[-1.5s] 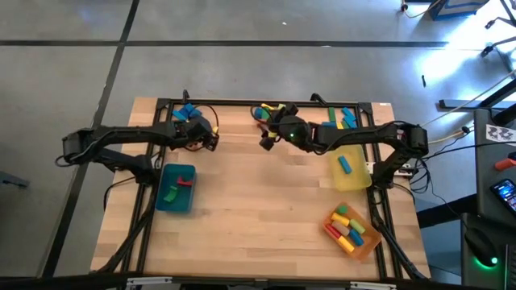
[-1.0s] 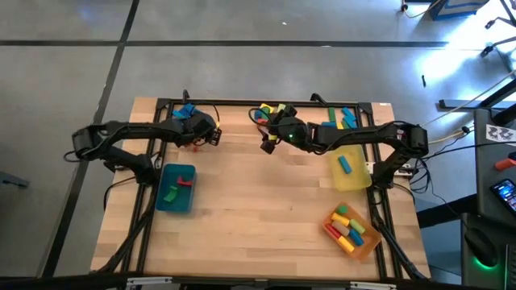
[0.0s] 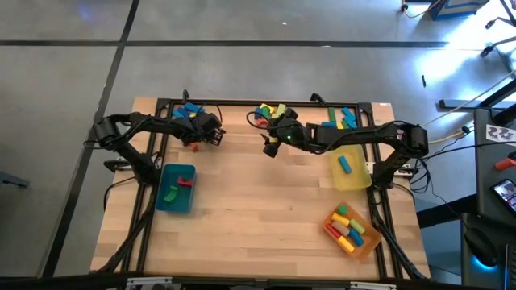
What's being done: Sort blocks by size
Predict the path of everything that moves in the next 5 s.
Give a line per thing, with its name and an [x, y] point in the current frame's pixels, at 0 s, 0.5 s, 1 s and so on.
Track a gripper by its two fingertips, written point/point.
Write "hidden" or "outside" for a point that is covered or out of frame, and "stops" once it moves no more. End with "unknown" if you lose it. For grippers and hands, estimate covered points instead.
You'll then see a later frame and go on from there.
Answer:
green cylinder block: hidden hidden hidden hidden hidden [224, 135] [229, 144] [234, 153] [237, 156] stops
robot's left gripper: [200, 129]/[210, 133] [201, 129]/[210, 133] [203, 130]/[208, 133] [203, 130]/[208, 133] [213, 133]/[218, 136] [220, 138]/[223, 142] [228, 153]/[229, 159] [233, 157]/[233, 164] [234, 155]/[235, 162] stops
robot's right gripper: [262, 134]/[270, 120] [262, 134]/[270, 120] [262, 134]/[270, 120] [262, 134]/[270, 120] [262, 133]/[270, 120] [259, 134]/[265, 119] [249, 154]/[249, 137] [242, 166]/[239, 149] [239, 169]/[235, 151] [238, 163]/[236, 152] [238, 162]/[236, 152]

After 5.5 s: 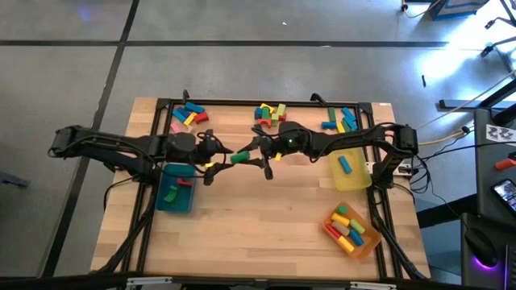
green cylinder block: [240, 157] [247, 155] [267, 159] hidden hidden hidden [360, 227] [357, 225] [353, 221] [350, 217] [350, 218]
robot's left gripper: [233, 153]/[233, 164] [225, 155]/[226, 166] [228, 149]/[230, 160] [232, 129]/[235, 141] [232, 135]/[234, 147] [229, 141]/[231, 153] stops
robot's right gripper: [239, 163]/[237, 154] [246, 161]/[244, 152] [265, 165]/[265, 156] [282, 183]/[284, 175] [316, 199]/[321, 193] [341, 216]/[347, 211] [357, 230]/[363, 224] [353, 226]/[358, 220] [348, 226]/[358, 217] [322, 197]/[332, 187] [310, 161]/[323, 155]

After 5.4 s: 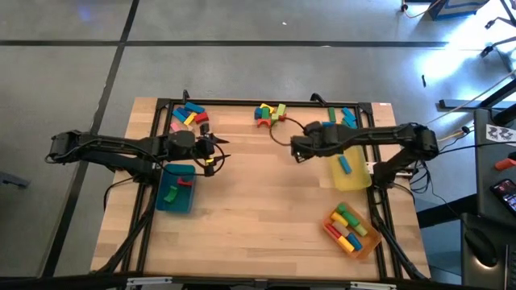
green arch block: hidden [324, 143] [324, 143] hidden hidden hidden hidden [277, 143] [262, 146] [254, 149] [245, 151]
robot's left gripper: [229, 143]/[230, 154] [229, 143]/[230, 155] [229, 143]/[230, 155] [229, 143]/[230, 155] [229, 143]/[230, 155] [229, 143]/[230, 155] [232, 138]/[234, 149] [231, 139]/[233, 150] [234, 143]/[235, 155] [242, 148]/[242, 160] [242, 147]/[244, 159]
robot's right gripper: [309, 148]/[322, 143] [311, 144]/[323, 141] [312, 141]/[324, 140] [312, 142]/[323, 141] [316, 141]/[319, 140] [312, 141]/[314, 141] [290, 140]/[291, 139] [269, 146]/[271, 145] [256, 148]/[257, 146] [251, 155]/[252, 153] [245, 154]/[245, 153]

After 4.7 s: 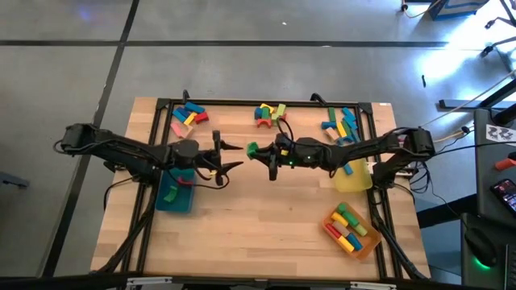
green arch block: [252, 150] [239, 152] [234, 154] [233, 156] [231, 156] [225, 158] hidden hidden hidden hidden [184, 187]
robot's left gripper: [243, 149]/[244, 161] [242, 147]/[244, 159] [242, 149]/[243, 160] [242, 152]/[243, 159] [239, 152]/[240, 159] [235, 153]/[235, 159] [204, 170]/[205, 175] [186, 179]/[187, 185] [183, 182]/[185, 189] [190, 180]/[191, 190] [205, 158]/[206, 168]
robot's right gripper: [250, 154]/[251, 152] [238, 156]/[238, 154] [232, 157]/[233, 155] [232, 160]/[233, 156] [241, 171]/[241, 158] [257, 154]/[262, 139] [260, 142]/[267, 128] stops

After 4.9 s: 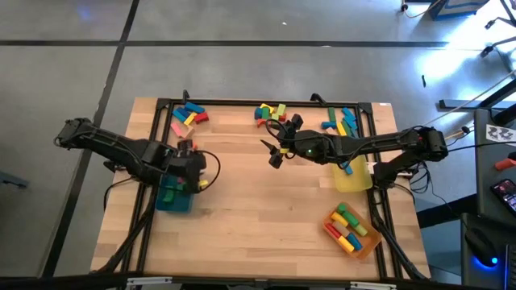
robot's left gripper: [202, 161]/[204, 171] [203, 143]/[206, 152] [193, 128]/[198, 135] [185, 126]/[190, 133] [184, 130]/[190, 137] [186, 135]/[188, 138] [187, 131]/[188, 133] [190, 141]/[191, 143] [185, 164]/[186, 166] [178, 177]/[179, 180] [182, 178]/[183, 184]

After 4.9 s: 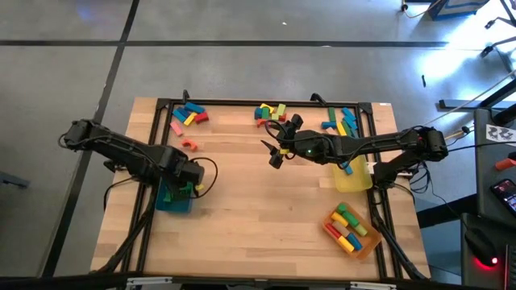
robot's left gripper: [181, 179]/[181, 183] [188, 175]/[189, 183] [199, 146]/[202, 154] [209, 119]/[213, 125] [199, 107]/[205, 112] [199, 117]/[203, 122] [198, 114]/[202, 119] [200, 115]/[205, 121] [201, 120]/[205, 125] [204, 124]/[208, 130] [204, 122]/[209, 129]

